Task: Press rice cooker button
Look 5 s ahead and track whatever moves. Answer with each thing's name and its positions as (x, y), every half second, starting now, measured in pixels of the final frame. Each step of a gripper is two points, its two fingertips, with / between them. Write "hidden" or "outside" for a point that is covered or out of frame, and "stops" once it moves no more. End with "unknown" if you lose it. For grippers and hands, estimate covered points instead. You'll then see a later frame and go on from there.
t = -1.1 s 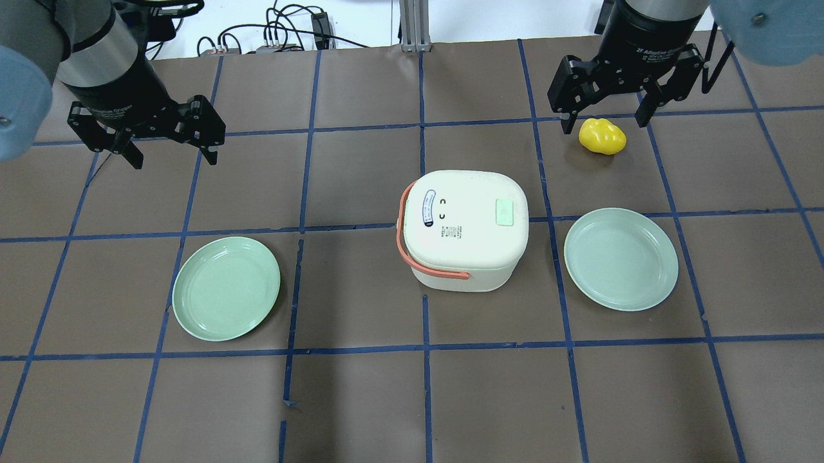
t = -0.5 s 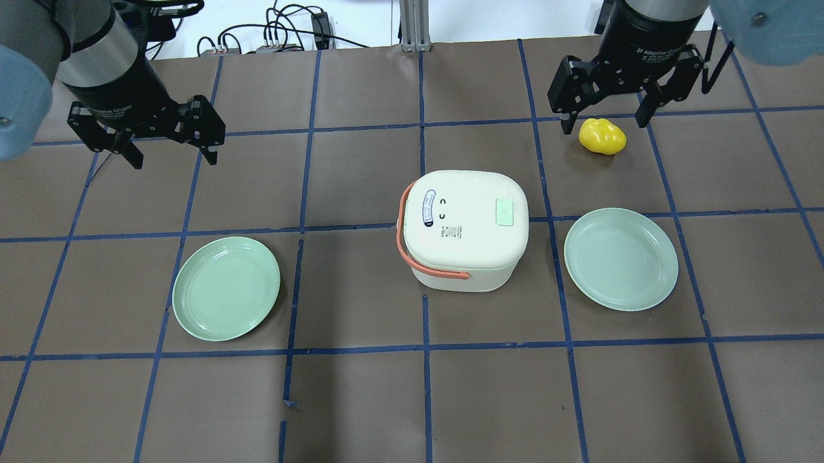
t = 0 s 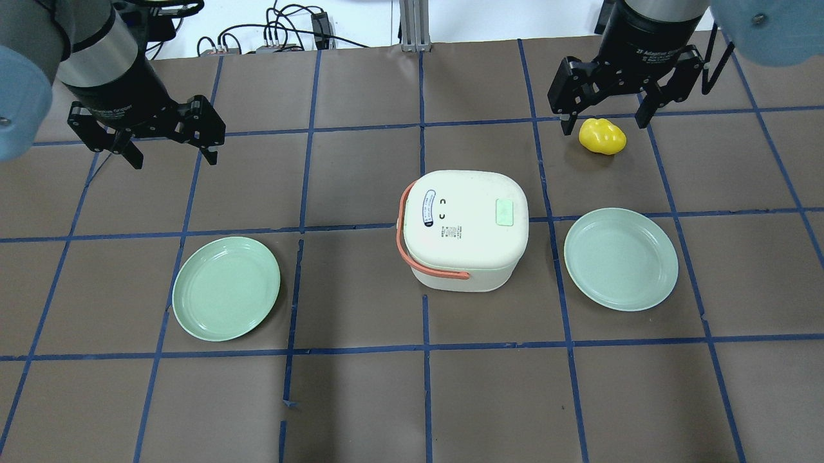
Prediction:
robot's right gripper: (569, 128)/(638, 122) (569, 127)/(638, 121) (569, 127)/(638, 121) (564, 127)/(631, 123) (528, 154)/(558, 155) (512, 187)/(513, 187) (507, 199)/(508, 199) (505, 201)/(506, 202) stops

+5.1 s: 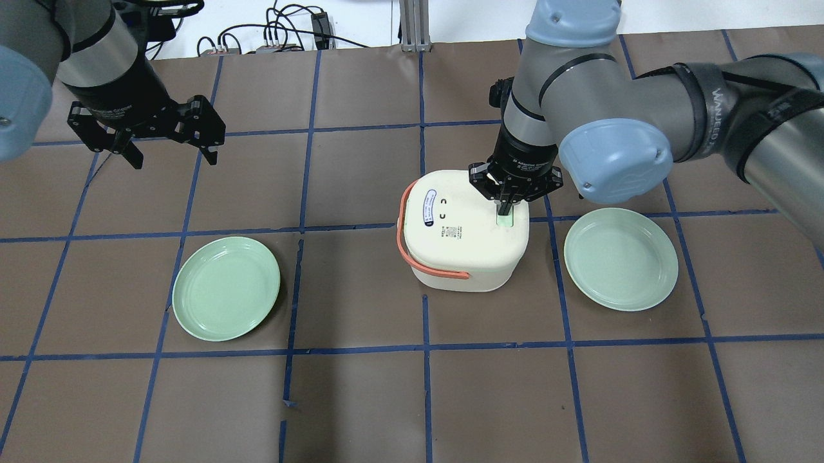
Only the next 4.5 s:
white rice cooker lid: (466, 220) (466, 219) (464, 214) (445, 202) (425, 190) (412, 183) stops
robot's right gripper: (504, 207)/(506, 207) (505, 207)/(507, 207) (499, 186)/(511, 187) (515, 140)/(555, 143) (565, 120)/(623, 119) (559, 134)/(626, 134) stops

